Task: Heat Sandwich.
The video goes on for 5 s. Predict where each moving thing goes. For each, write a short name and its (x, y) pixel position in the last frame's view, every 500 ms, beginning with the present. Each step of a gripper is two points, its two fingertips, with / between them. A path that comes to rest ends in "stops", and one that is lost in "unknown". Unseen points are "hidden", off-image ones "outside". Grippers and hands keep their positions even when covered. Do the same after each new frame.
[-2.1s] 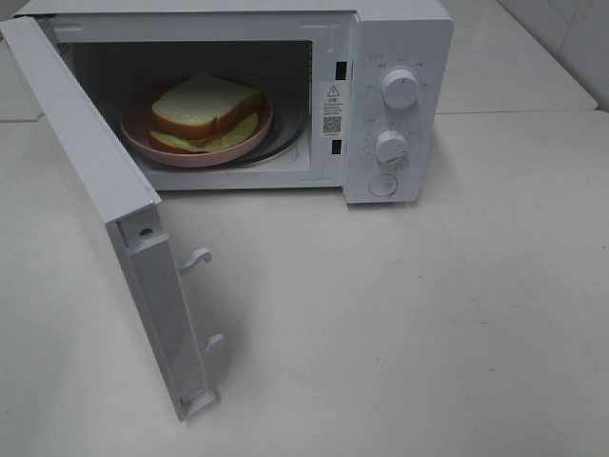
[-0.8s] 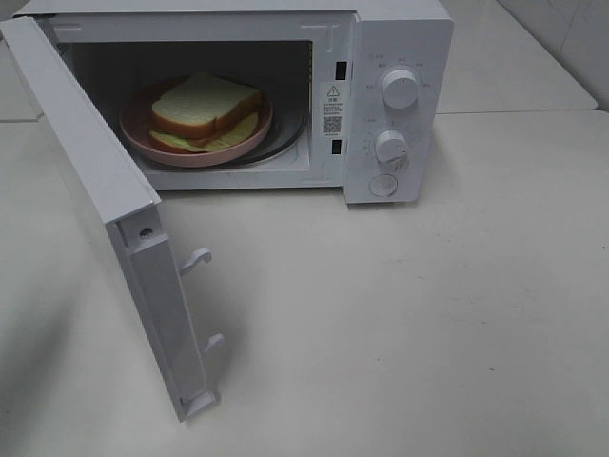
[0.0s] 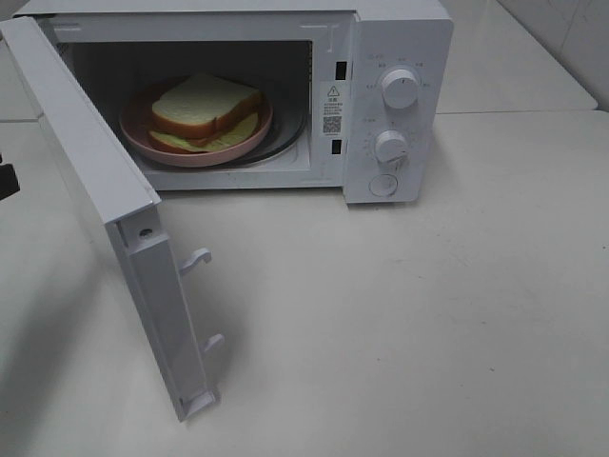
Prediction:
white microwave door: (107, 208) (124, 198) (155, 176) (184, 147) (194, 124) (195, 121) (195, 119) stops
left gripper: (0, 155)/(1, 159) (50, 154)/(56, 159) (123, 155)/(131, 160) (195, 139)/(204, 142) (245, 116)/(255, 118) (282, 104)/(292, 105) (298, 102)/(307, 104) (291, 98)/(300, 100) (285, 93)/(294, 95) (289, 99)/(298, 101) (319, 133)/(327, 138)

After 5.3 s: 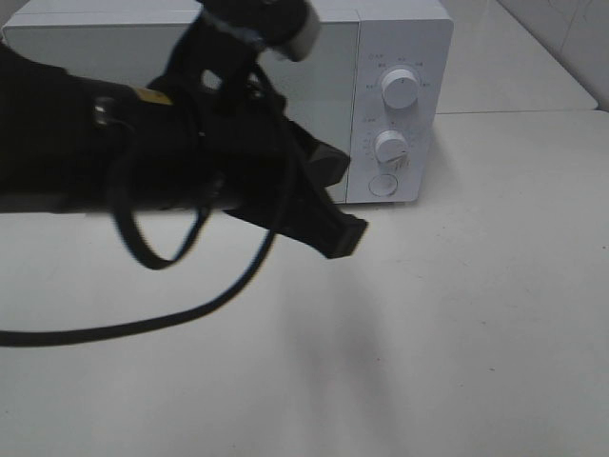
left gripper: (339, 156)/(346, 163) (203, 176)/(207, 184) outside outside outside outside outside outside outside outside outside

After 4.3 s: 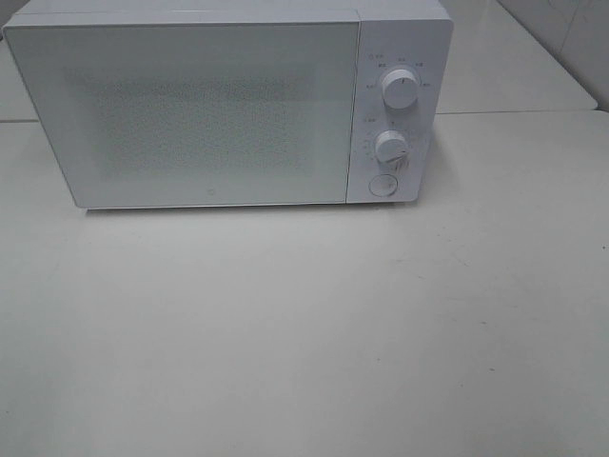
right gripper: outside outside outside (542, 86)/(607, 63) (482, 122)/(557, 99) (391, 176)/(481, 153) (360, 209)/(454, 189) (365, 203)/(453, 192) (361, 183)/(444, 177) (354, 165)/(432, 160) (348, 151)/(426, 148)

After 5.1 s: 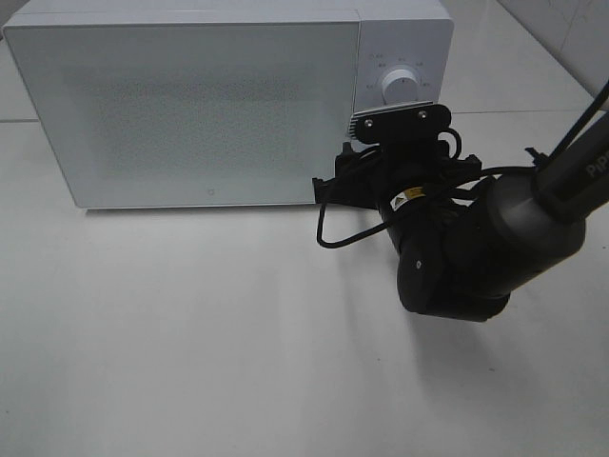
right gripper: (347, 149)/(424, 146) (362, 146)/(427, 142) (366, 146)/(420, 144) (370, 146)/(413, 146) (375, 147)/(406, 149) (380, 137)/(402, 158) (390, 132)/(391, 162) (392, 131)/(389, 163) (391, 130)/(385, 174) (389, 132)/(388, 192) (377, 141)/(393, 208)

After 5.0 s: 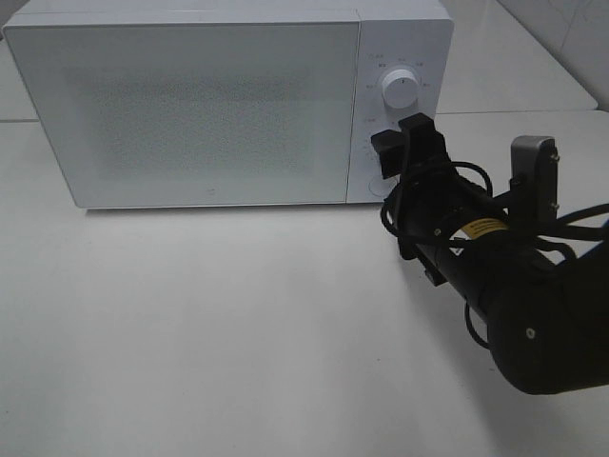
right gripper: (377, 141)/(393, 208) (328, 157)/(366, 132) (378, 211)/(397, 184) outside outside outside outside outside outside outside outside

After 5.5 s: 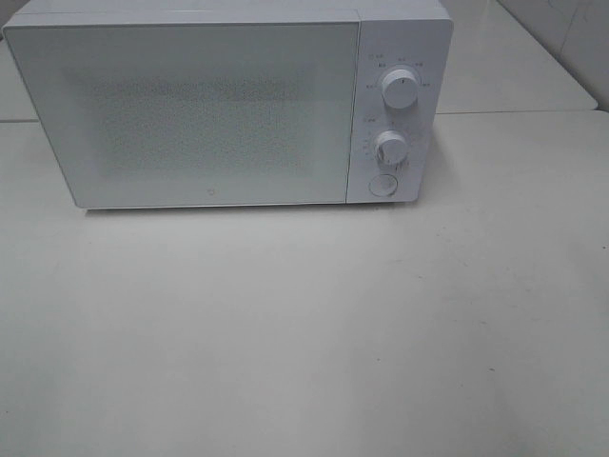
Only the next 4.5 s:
right gripper: outside outside outside (428, 181)/(433, 189) (393, 186)/(395, 194) (384, 178)/(386, 186) stops

